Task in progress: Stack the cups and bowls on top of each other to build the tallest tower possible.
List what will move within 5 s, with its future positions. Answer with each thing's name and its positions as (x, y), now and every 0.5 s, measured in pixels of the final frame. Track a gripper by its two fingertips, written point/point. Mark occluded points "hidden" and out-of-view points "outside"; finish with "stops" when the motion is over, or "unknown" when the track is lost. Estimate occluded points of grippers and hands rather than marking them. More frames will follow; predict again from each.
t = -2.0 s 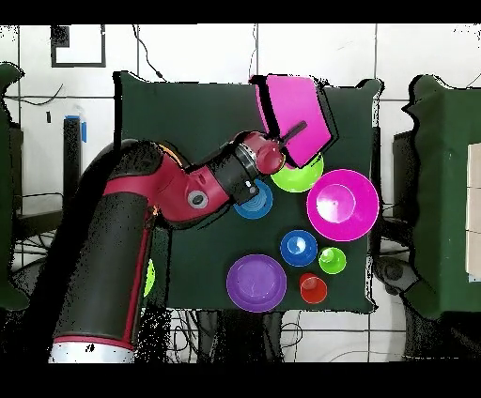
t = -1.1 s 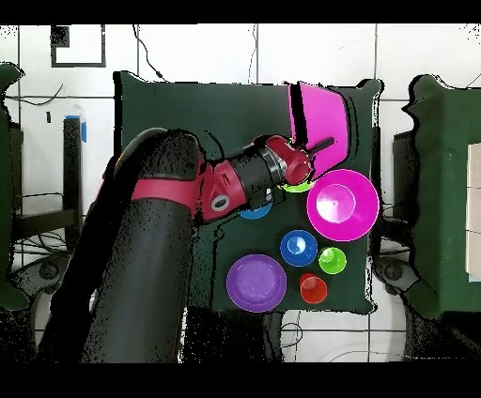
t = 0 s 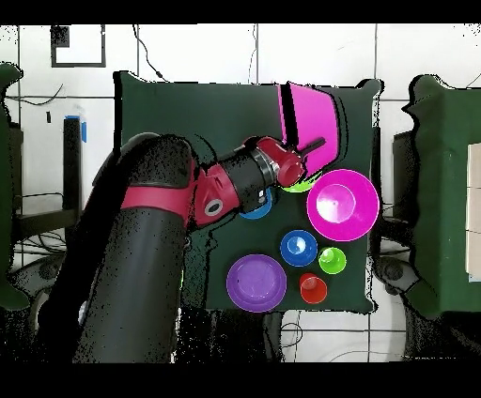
pink bowl: (308, 130) (300, 137) (295, 141) (291, 144) (287, 147) (287, 155) (282, 163) (277, 172) (278, 179) (284, 179) (286, 181)
robot gripper: (323, 140)/(318, 143) (315, 147)/(310, 149) (310, 152)/(305, 153) (305, 154)/(300, 156) (301, 156)/(297, 158) (299, 161)/(295, 163) (292, 168)/(288, 169) (285, 176)/(281, 176) (285, 183)/(281, 183) (290, 184)/(286, 184) (291, 186)/(286, 186)

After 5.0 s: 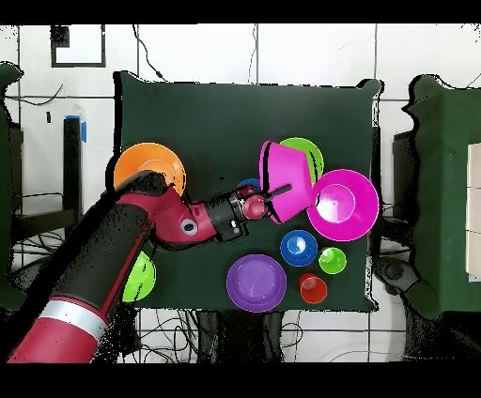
pink bowl: (286, 181) (279, 179) (275, 176) (274, 169) (273, 161) (269, 156) (265, 154) (261, 153) (257, 149) (255, 149) (250, 152)
robot gripper: (291, 186)/(286, 186) (285, 186)/(281, 186) (281, 181)/(277, 181) (280, 175)/(276, 176) (278, 167)/(274, 167) (275, 161)/(271, 162) (271, 158)/(267, 160) (266, 159)/(262, 160) (262, 161)/(258, 161) (259, 161)/(256, 161) (253, 164)/(250, 164)

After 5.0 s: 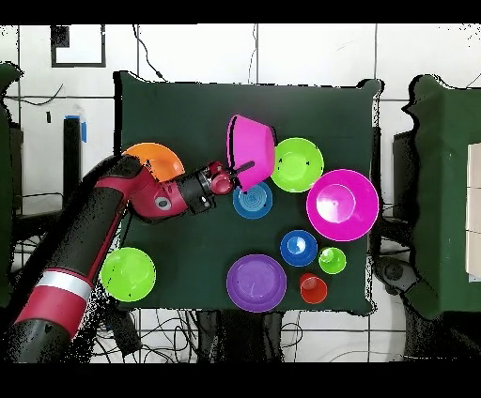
pink bowl: (250, 152) (251, 152) (251, 152) (250, 150) (249, 150) (249, 151) (248, 150) (238, 155) stops
robot gripper: (253, 164)/(250, 164) (254, 165)/(251, 166) (254, 164)/(251, 165) (252, 162)/(249, 162) (251, 163)/(248, 163) (249, 165)/(246, 165) (247, 163)/(243, 163) (247, 167)/(240, 161) (246, 167)/(239, 161) (245, 168)/(238, 161) (244, 171)/(238, 164)

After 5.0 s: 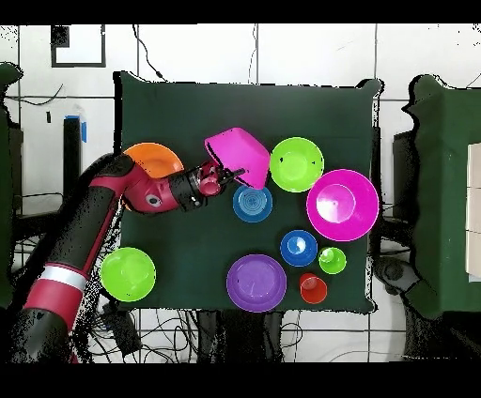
pink bowl: (238, 158) (261, 110) (322, 78) (300, 94) (293, 99) stops
robot gripper: (244, 171)/(238, 164) (235, 191)/(232, 179) (227, 210)/(227, 195) (228, 198)/(225, 185) (219, 131)/(206, 123) (229, 66)/(209, 64) (226, 91)/(200, 94) (200, 138)/(171, 143) (187, 173)/(157, 176) (210, 203)/(183, 202) (242, 209)/(215, 206)

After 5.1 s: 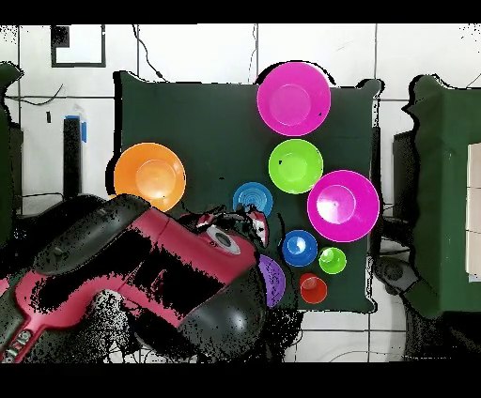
robot gripper: (248, 210)/(221, 207) (248, 208)/(222, 204) (257, 195)/(232, 188) (264, 178)/(240, 169) (274, 157)/(253, 146) (272, 142)/(251, 131) (263, 131)/(242, 121) (252, 129)/(232, 119) (260, 126)/(240, 116) (274, 119)/(254, 108) (286, 104)/(267, 94)

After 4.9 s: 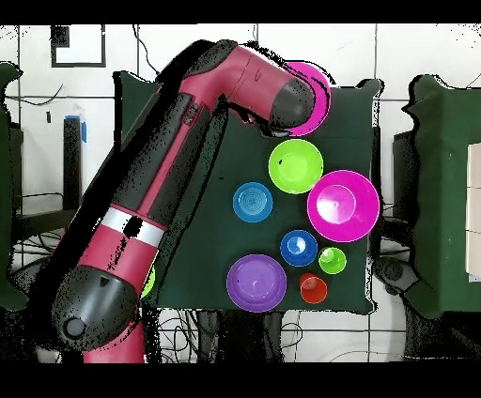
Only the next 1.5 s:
robot gripper: (286, 107)/(268, 97) (285, 92)/(266, 82) (279, 85)/(261, 75) (277, 83)/(259, 72)

